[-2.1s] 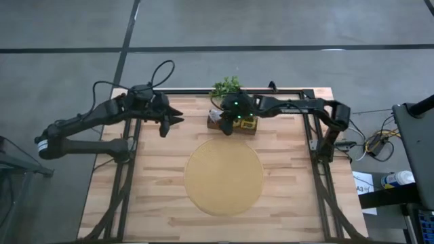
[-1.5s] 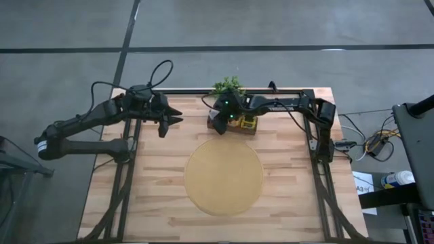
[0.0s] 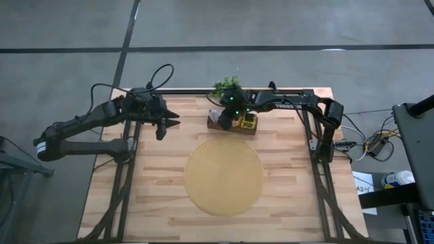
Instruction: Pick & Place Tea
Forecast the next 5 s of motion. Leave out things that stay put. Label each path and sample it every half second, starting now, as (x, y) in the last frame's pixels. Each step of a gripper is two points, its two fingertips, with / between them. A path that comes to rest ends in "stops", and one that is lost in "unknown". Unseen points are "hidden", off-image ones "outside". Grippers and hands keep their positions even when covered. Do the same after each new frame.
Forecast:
robot's left gripper: (178, 115)/(179, 121) (177, 115)/(179, 121) (177, 115)/(178, 120) (177, 114)/(178, 119) (175, 114)/(176, 119) (174, 113)/(175, 118) (174, 113)/(175, 118) (172, 111)/(173, 115) (166, 107)/(166, 107) (169, 109)/(169, 109) (174, 120)/(174, 120)
robot's right gripper: (219, 118)/(222, 114) (216, 120)/(218, 117) (217, 118)/(217, 118) (216, 116)/(216, 116) (215, 114)/(215, 114) (215, 115)/(215, 115) (217, 117)/(220, 115) (217, 110)/(218, 108) (230, 120)/(230, 120) (242, 126)/(242, 126) (243, 134)/(243, 134)

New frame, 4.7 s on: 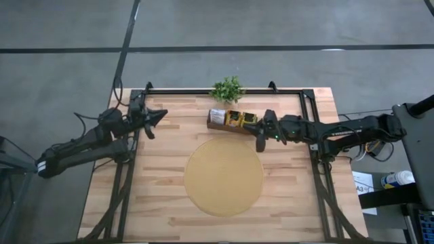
robot's left gripper: (170, 111)/(170, 111) (175, 125)/(175, 125) (177, 133)/(177, 133) (177, 133)/(177, 133) (176, 135)/(176, 135) (174, 134)/(174, 134) (170, 130)/(170, 130) (169, 134)/(169, 134) (170, 136)/(170, 136) stops
robot's right gripper: (243, 126)/(243, 126) (243, 137)/(243, 137) (252, 139)/(252, 139) (259, 139)/(259, 139) (263, 140)/(263, 140) (266, 140)/(266, 140) (271, 138)/(271, 138) stops

